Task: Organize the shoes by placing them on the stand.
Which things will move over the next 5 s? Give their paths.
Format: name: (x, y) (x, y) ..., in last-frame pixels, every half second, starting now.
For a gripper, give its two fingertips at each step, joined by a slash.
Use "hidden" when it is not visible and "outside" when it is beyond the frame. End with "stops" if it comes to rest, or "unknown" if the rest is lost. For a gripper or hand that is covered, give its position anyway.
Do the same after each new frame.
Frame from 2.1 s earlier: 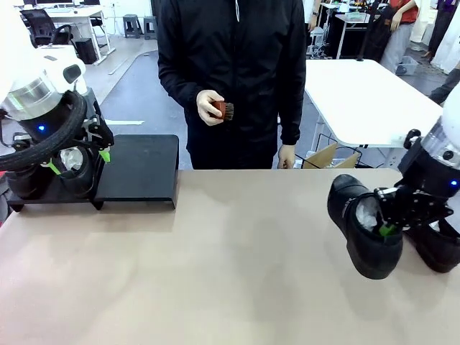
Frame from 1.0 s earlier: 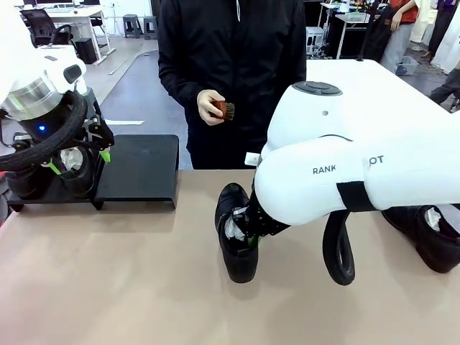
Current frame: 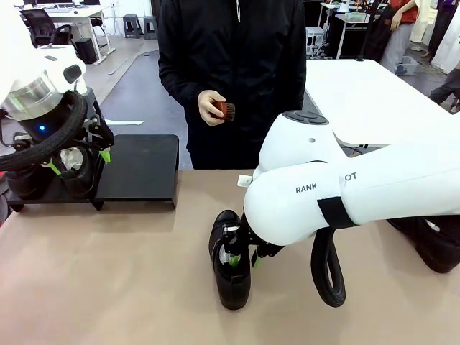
robot's left gripper: (106, 159)/(62, 168) (106, 159)/(62, 168) (106, 159)/(62, 168) (106, 159)/(62, 168) (111, 162)/(67, 171) (158, 184)/(113, 199) (197, 210)/(152, 225) (265, 243)/(220, 248) (281, 257)/(237, 258) (282, 258)/(240, 258) (283, 262)/(243, 263)
robot's right gripper: (251, 265)/(234, 263) (270, 260)/(234, 255) (272, 259)/(233, 253) (272, 258)/(233, 252) (364, 234)/(323, 226) (387, 233)/(347, 222) stops

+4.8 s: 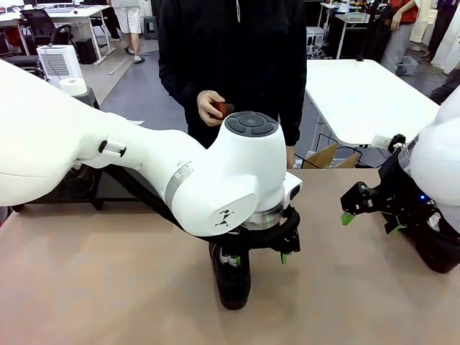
black leather shoe with strap: (230, 259) (231, 260) (232, 260) (232, 260) (209, 228) (177, 196) (179, 198) (147, 159) (131, 144) (123, 147) (117, 148)
robot's left gripper: (283, 261)/(242, 261) (276, 263)/(240, 265) (263, 269)/(246, 270) (253, 269)/(252, 269) (231, 241)/(229, 241) (197, 207)/(196, 206) (202, 209)/(200, 209) (162, 163)/(161, 163) (141, 145)/(139, 145) (133, 156)/(132, 156) (127, 157)/(125, 157)

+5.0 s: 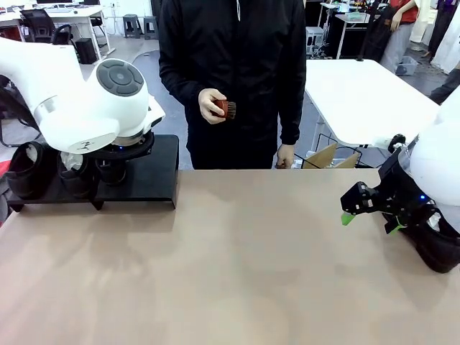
black leather shoe with strap: (117, 148) (116, 154) (117, 156) stops
robot's left gripper: (127, 157)/(125, 157) (125, 163)/(124, 163) (126, 165)/(124, 165) (132, 167)/(114, 164) (135, 149)/(104, 144) (137, 157)/(107, 151) (153, 154)/(123, 148) (163, 173)/(128, 172) (183, 192)/(150, 199) stops
robot's right gripper: (386, 232)/(345, 221) (386, 232)/(345, 221) (386, 232)/(345, 221) (386, 232)/(345, 221) (386, 232)/(345, 221) (386, 232)/(345, 221) (386, 232)/(345, 221) (386, 232)/(345, 221) (386, 232)/(345, 221) (421, 215)/(377, 208) (438, 212)/(394, 207)

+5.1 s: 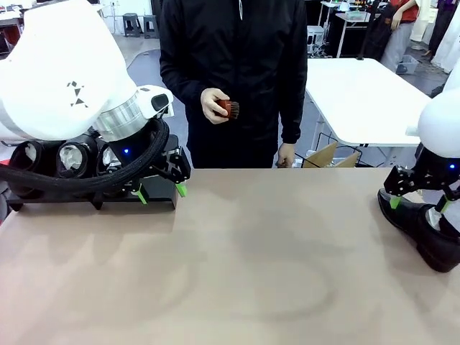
black leather shoe: (424, 230) (424, 230) (424, 230) (424, 230) (424, 230) (424, 230) (423, 230) (422, 231) (413, 224) (399, 215) (401, 218)
robot's right gripper: (438, 212)/(394, 206) (428, 213)/(386, 210) (429, 213)/(388, 210) (439, 223)/(400, 223) (431, 230)/(395, 229) (425, 228)/(392, 227) (419, 229)/(403, 228) (413, 229)/(411, 229) (407, 221)/(404, 221) (381, 211)/(378, 210) (392, 216)/(389, 215)

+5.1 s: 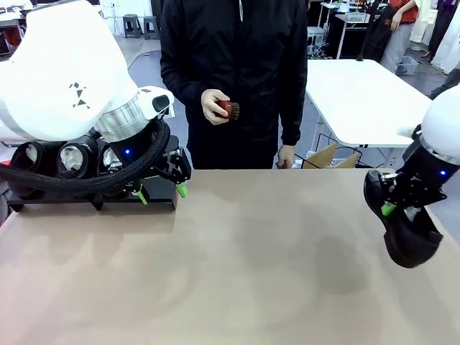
black leather shoe: (402, 218) (330, 219) (264, 240) (259, 250) (257, 254) stops
robot's left gripper: (184, 194)/(150, 199) (184, 194)/(150, 199) (184, 194)/(150, 199) (184, 194)/(150, 199) (184, 194)/(150, 199) (184, 194)/(150, 199) (184, 194)/(150, 199) (184, 195)/(151, 200) (217, 229)/(181, 234) (244, 248)/(208, 249) (259, 256)/(225, 255)
robot's right gripper: (388, 213)/(385, 213) (301, 204)/(298, 204) (254, 233)/(251, 233) (252, 247)/(244, 245) (260, 236)/(234, 228) (269, 233)/(232, 222) (269, 235)/(232, 224) (303, 231)/(264, 219) (378, 232)/(338, 212) (367, 237)/(326, 220) (367, 237)/(326, 219)

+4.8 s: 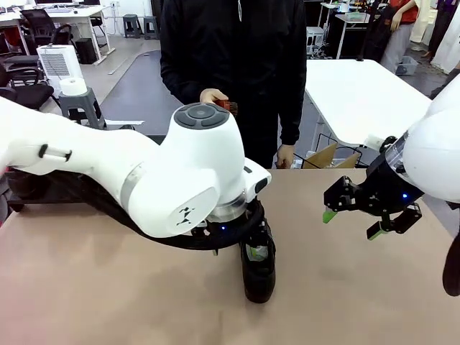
black leather shoe: (257, 254) (256, 254) (256, 254) (255, 254) (256, 254) (212, 203) (161, 162) (160, 153) (159, 151) stops
robot's left gripper: (253, 252)/(218, 251) (258, 262)/(224, 261) (252, 270)/(230, 269) (243, 269)/(241, 269) (243, 268)/(241, 268) (194, 211)/(192, 211) (154, 182)/(153, 182) (142, 166)/(140, 166) stops

